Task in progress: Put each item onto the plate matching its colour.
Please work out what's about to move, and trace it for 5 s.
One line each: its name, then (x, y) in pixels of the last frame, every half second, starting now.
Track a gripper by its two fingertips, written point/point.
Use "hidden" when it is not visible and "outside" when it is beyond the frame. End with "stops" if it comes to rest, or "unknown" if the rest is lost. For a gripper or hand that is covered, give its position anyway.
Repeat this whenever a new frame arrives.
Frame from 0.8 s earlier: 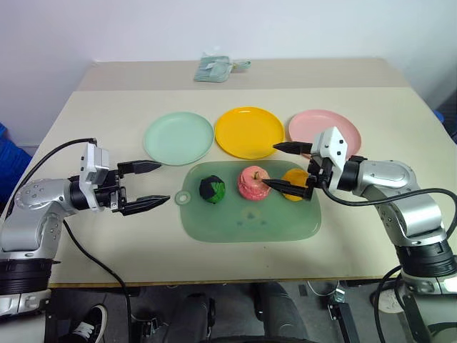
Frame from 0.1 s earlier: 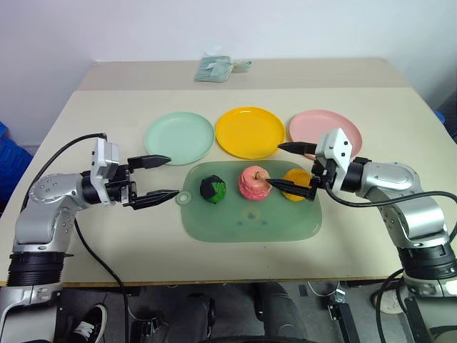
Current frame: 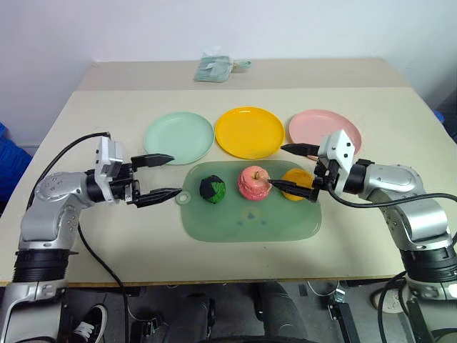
green and black toy vegetable: (212, 189) (212, 189) (195, 156) (178, 123) (180, 127) (196, 130) (202, 131) (202, 131) (202, 131) (202, 132) (200, 136)
pink apple: (254, 183) (254, 183) (254, 183) (254, 183) (254, 183) (254, 183) (252, 175) (281, 142) (318, 120) (340, 125) (342, 138)
yellow-orange citrus fruit: (296, 184) (296, 184) (296, 184) (296, 184) (296, 184) (296, 184) (296, 184) (296, 184) (296, 184) (296, 184) (287, 174)
left gripper: (175, 158)/(183, 189) (206, 161)/(212, 192) (188, 137)/(201, 158) (169, 113)/(189, 124) (169, 117)/(190, 133) (185, 144)/(195, 171) (191, 156)/(196, 188) (194, 150)/(203, 180) (197, 145)/(208, 173) (198, 147)/(208, 176) (197, 150)/(206, 181)
right gripper: (281, 147)/(268, 180) (279, 155)/(270, 191) (281, 146)/(269, 181) (283, 136)/(268, 171) (278, 138)/(262, 170) (261, 152)/(247, 180) (257, 156)/(242, 179) (288, 132)/(269, 147) (321, 103)/(295, 113) (309, 133)/(288, 152) (291, 155)/(276, 177)

